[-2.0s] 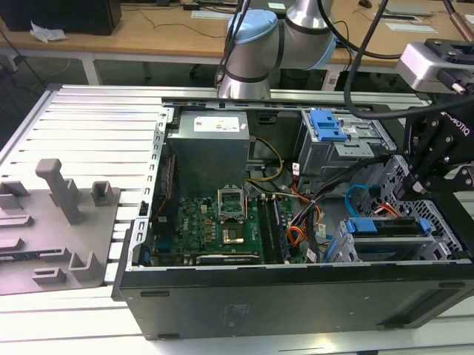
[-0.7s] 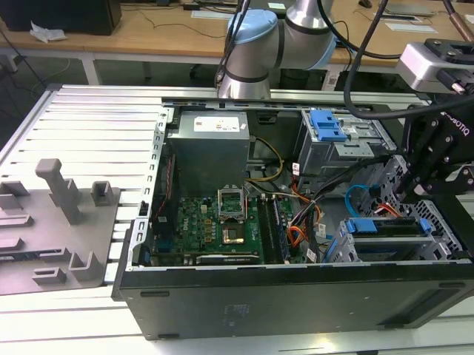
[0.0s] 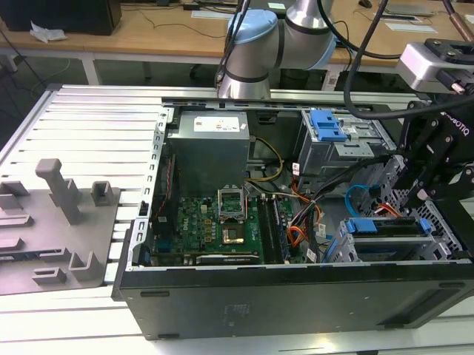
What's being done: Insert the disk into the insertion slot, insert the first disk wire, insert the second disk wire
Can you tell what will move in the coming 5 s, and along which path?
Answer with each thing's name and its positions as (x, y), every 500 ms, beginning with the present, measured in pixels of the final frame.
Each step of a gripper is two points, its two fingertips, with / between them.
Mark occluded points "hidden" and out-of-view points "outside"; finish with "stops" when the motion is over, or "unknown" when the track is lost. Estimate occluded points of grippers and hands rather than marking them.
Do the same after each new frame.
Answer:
gripper: (399, 188)/(409, 204) (392, 175)/(401, 190) (389, 172)/(399, 187) (389, 172)/(399, 187) (383, 172)/(393, 187) (381, 174)/(390, 188) (378, 175)/(388, 190) (376, 178)/(385, 193) (371, 183)/(380, 197) (370, 184)/(379, 199) (374, 191)/(374, 192)

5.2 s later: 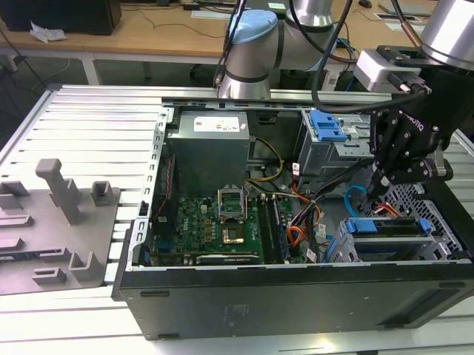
blue SATA cable: (357, 198) (357, 198) (358, 199) (358, 200) (359, 200) (359, 199) (360, 200) (361, 203) (364, 203) stops
gripper: (374, 191)/(374, 192) (374, 191)/(375, 193) (374, 193)/(379, 201) (373, 194)/(378, 202) (373, 194)/(378, 202) (372, 196)/(377, 203) (374, 198)/(376, 201) (378, 206)/(380, 210) (378, 205)/(380, 209) (385, 210)/(387, 214) (390, 214)/(392, 218)

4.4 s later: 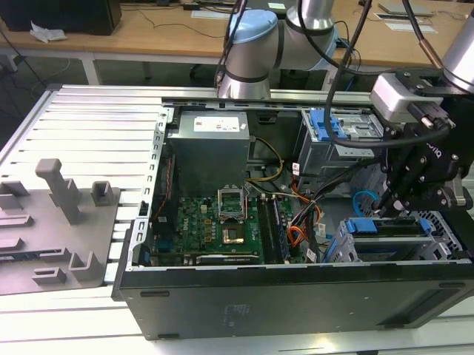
gripper: (383, 208)/(385, 212) (389, 213)/(391, 217) (389, 215)/(391, 219) (389, 214)/(391, 218) (389, 214)/(392, 218) (390, 216)/(392, 220) (390, 218)/(392, 222) (389, 218)/(391, 223) (391, 212)/(396, 221) (399, 209)/(399, 209) (402, 203)/(402, 203)

